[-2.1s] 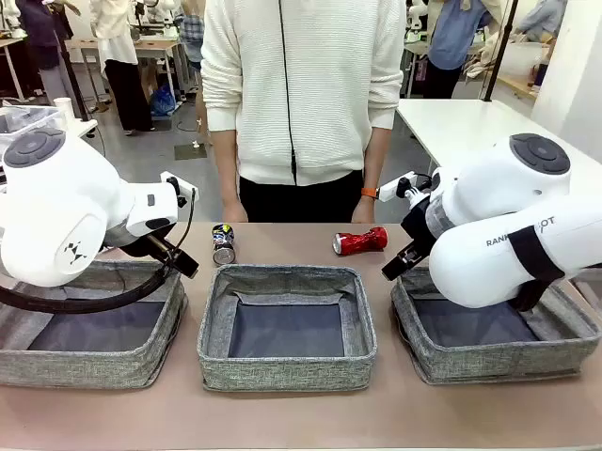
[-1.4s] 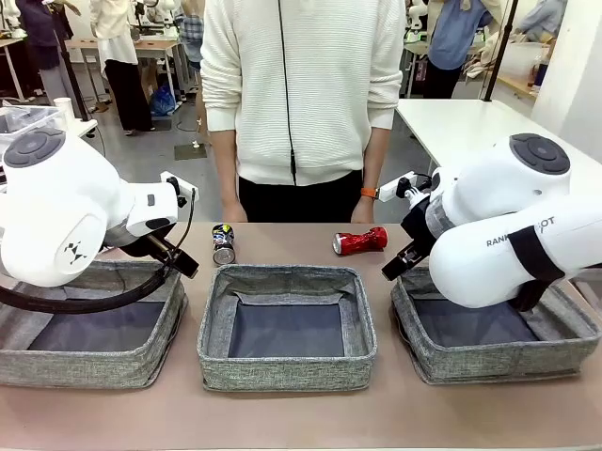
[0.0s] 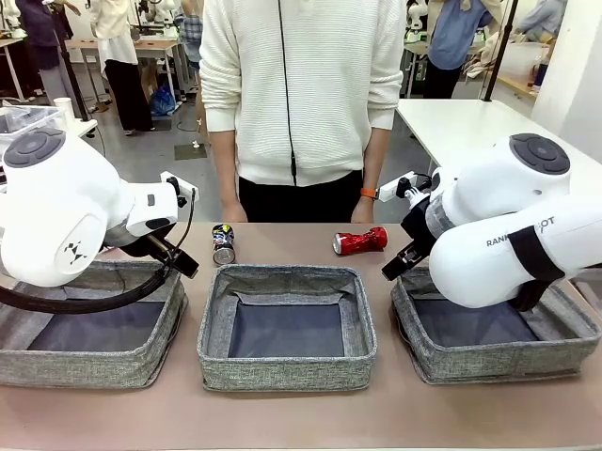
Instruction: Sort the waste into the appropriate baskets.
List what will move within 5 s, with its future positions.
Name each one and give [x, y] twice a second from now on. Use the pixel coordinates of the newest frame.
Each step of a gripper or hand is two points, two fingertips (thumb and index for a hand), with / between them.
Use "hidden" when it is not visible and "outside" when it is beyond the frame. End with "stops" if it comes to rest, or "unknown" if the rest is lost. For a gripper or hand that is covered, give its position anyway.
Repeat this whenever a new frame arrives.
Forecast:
hand on the left: [245, 228]/[236, 243] [246, 229]/[237, 244] [246, 229]/[237, 244] [246, 228]/[236, 243] [246, 228]/[236, 243] [248, 228]/[238, 243] [251, 221]/[238, 237] [262, 183]/[236, 207] stops
robot's left gripper: [193, 275]/[162, 255] [186, 239]/[153, 216] [160, 211]/[124, 185] [136, 186]/[125, 187] outside/[2, 207] [12, 161]/[24, 192] [5, 166]/[17, 196] [7, 165]/[18, 196] [6, 166]/[17, 196] [115, 158]/[90, 180] [199, 203]/[165, 208]
robot's right gripper: [416, 253]/[386, 274] [412, 252]/[381, 266] [434, 219]/[399, 233] [461, 185]/[435, 163] outside [581, 204]/[593, 158] [598, 207]/outside stops

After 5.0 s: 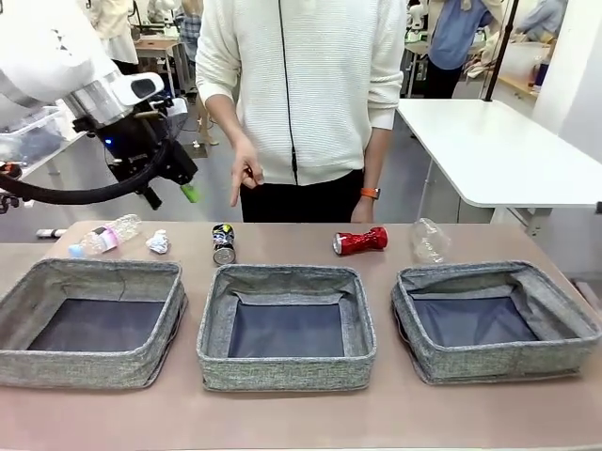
black crushed soda can: [223, 244] [223, 244] [223, 244] [223, 244] [223, 245] [222, 245] [222, 246] [191, 230] [153, 210] [151, 198] [159, 188]
hand on the left: [261, 182]/[232, 206] [262, 182]/[234, 207] [261, 182]/[234, 207] [264, 182]/[238, 206] [265, 182]/[240, 206] [264, 182]/[239, 206] [264, 182]/[239, 207] [251, 200]/[233, 220] [235, 221]/[225, 237] [227, 225]/[218, 241] [220, 225]/[213, 241]
hand on the right: [352, 228]/[358, 243] [352, 228]/[358, 243] [349, 228]/[357, 243] [349, 228]/[356, 243] [349, 228]/[356, 243] [348, 228]/[355, 243] [348, 228]/[355, 243] [343, 228]/[350, 243] [336, 227]/[344, 242] [332, 228]/[339, 243] [328, 230]/[335, 245]
robot's left gripper: [199, 203]/[165, 208] [210, 207]/[173, 215] [248, 227]/[212, 239] [246, 238]/[212, 251] [245, 240]/[210, 250] [228, 248]/[217, 250] [229, 249]/[217, 251] [224, 247]/[213, 250] [175, 217]/[160, 221] [148, 213]/[131, 217] [166, 201]/[148, 204]

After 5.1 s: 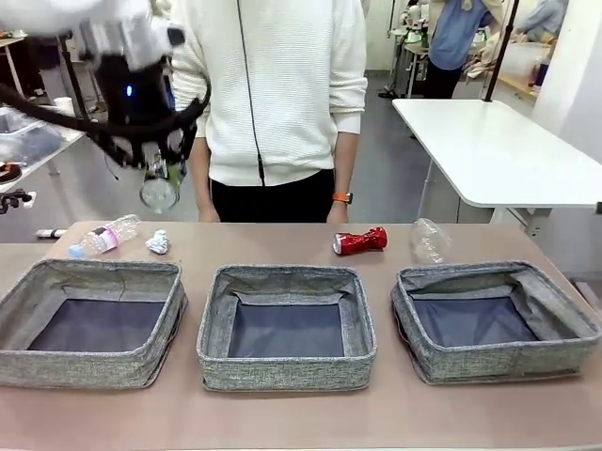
black crushed soda can: [161, 186] [217, 103] [257, 82] [266, 83] [266, 83] [266, 82] [266, 82] [266, 82] [266, 82] [291, 219] [296, 282]
hand on the left: [219, 225]/[212, 241] [223, 226]/[215, 241] [241, 227]/[233, 242] [258, 221]/[249, 234] [273, 210]/[264, 220] [288, 200]/[278, 206] [295, 195]/[282, 206] [298, 195]/[279, 215] [300, 195]/[276, 225] stops
hand on the right: [327, 230]/[334, 245] [331, 228]/[338, 243] [342, 229]/[349, 244] stops
robot's left gripper: [174, 184]/[155, 186] [237, 99]/[215, 96] [272, 89]/[250, 87] [277, 90]/[256, 89] [277, 90]/[255, 89] [277, 90]/[255, 89] [277, 90]/[255, 89] [277, 90]/[255, 89] [277, 91]/[256, 90] [307, 217]/[288, 216] [306, 298]/[290, 298]

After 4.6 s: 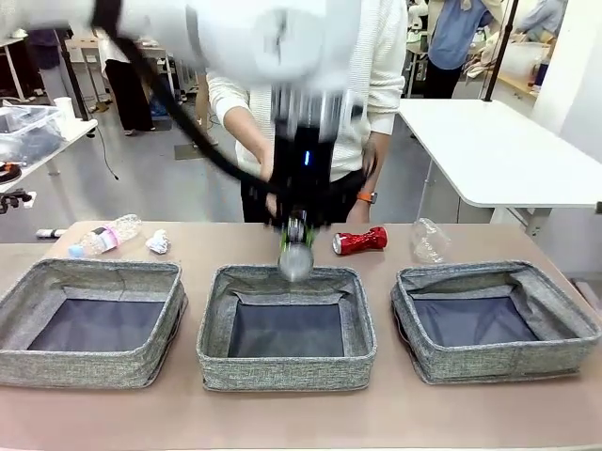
black crushed soda can: [296, 251] [296, 290] [297, 308] [297, 325] [297, 332] stops
hand on the left: [298, 196]/[274, 224] [296, 197]/[273, 225] [284, 195]/[266, 215] [271, 193]/[260, 204] [242, 209]/[233, 219] [220, 225]/[212, 240] [226, 226]/[219, 241] [231, 226]/[223, 241] [243, 226]/[235, 241] stops
hand on the right: [346, 230]/[353, 245] [346, 230]/[353, 245] [345, 230]/[352, 245] [343, 229]/[350, 244] [333, 228]/[341, 243] [325, 227]/[332, 242] [327, 229]/[333, 244] [333, 229]/[339, 242] [336, 223]/[343, 228] [341, 203]/[357, 219] [340, 190]/[363, 217]
robot's left gripper: [307, 252]/[288, 251] [307, 293]/[291, 293] [325, 279]/[276, 280] [326, 275]/[274, 277] [281, 193]/[235, 215] [60, 208]/[59, 258] outside [3, 226]/[8, 278] stops

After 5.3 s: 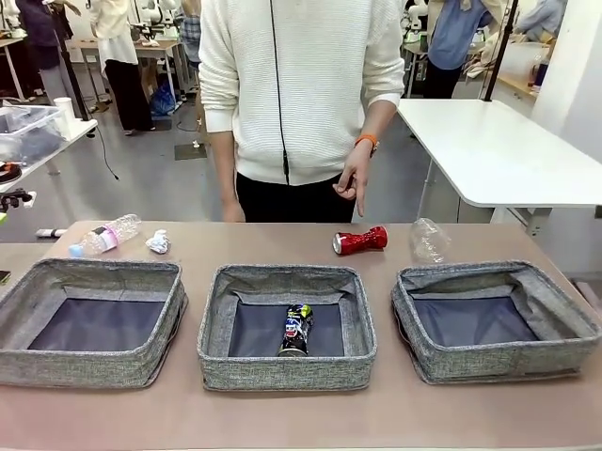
red crushed soda can: [360, 241] [360, 241] [360, 241] [360, 241] [360, 241] [360, 241] [360, 241] [360, 241] [361, 242] [364, 244] [371, 231]
hand on the right: [338, 190]/[361, 216] [336, 189]/[360, 215] [335, 186]/[359, 212] [335, 186]/[358, 212] [334, 186]/[357, 212] [333, 186]/[356, 212] [332, 185]/[355, 211] [331, 185]/[354, 210] [331, 185]/[354, 211] [330, 186]/[353, 211] [330, 196]/[349, 215]
robot's right gripper: [594, 208]/outside [455, 190]/[434, 175] [426, 218]/[408, 229] [411, 216]/[397, 228] [380, 219]/[377, 237] [379, 226]/[378, 249] [370, 228]/[368, 250] [367, 233]/[366, 252] [367, 241]/[367, 254] [368, 249]/[368, 255] [370, 254]/[371, 259]

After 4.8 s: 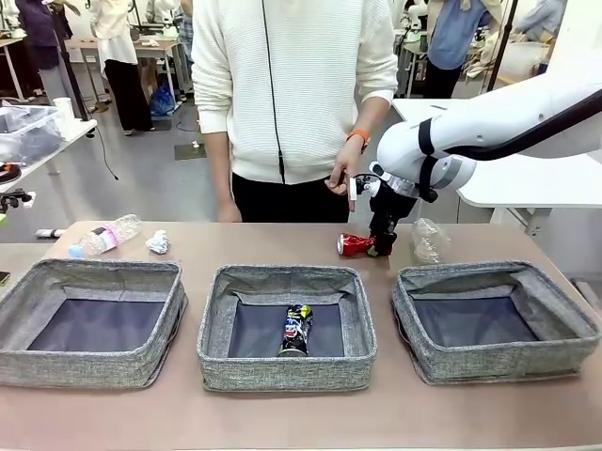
red crushed soda can: [365, 245] [380, 210] [388, 201] [386, 199] [351, 152] [328, 101] [321, 67] [331, 61] stops
hand on the left: [241, 226]/[232, 241] [231, 227]/[224, 242] [221, 227]/[213, 242] [214, 227]/[207, 242] [216, 226]/[209, 241] [238, 226]/[231, 241] [249, 226]/[241, 241] [244, 227]/[237, 242] [242, 228]/[234, 243] stops
hand on the right: [329, 186]/[353, 211] [331, 212]/[343, 221] [332, 225]/[340, 238] [325, 227]/[332, 242] [329, 228]/[336, 243] [343, 231]/[349, 246] [350, 233]/[356, 248] [347, 234]/[354, 249] [342, 233]/[349, 248] [338, 232]/[344, 247] [312, 208]/[319, 228]
robot's right gripper: [368, 251]/[369, 256] [383, 242]/[385, 247] [392, 214]/[392, 218] [391, 213]/[390, 217] [364, 168]/[355, 171] [306, 122]/[289, 123] [341, 82]/[322, 87] [347, 80]/[328, 86] stops

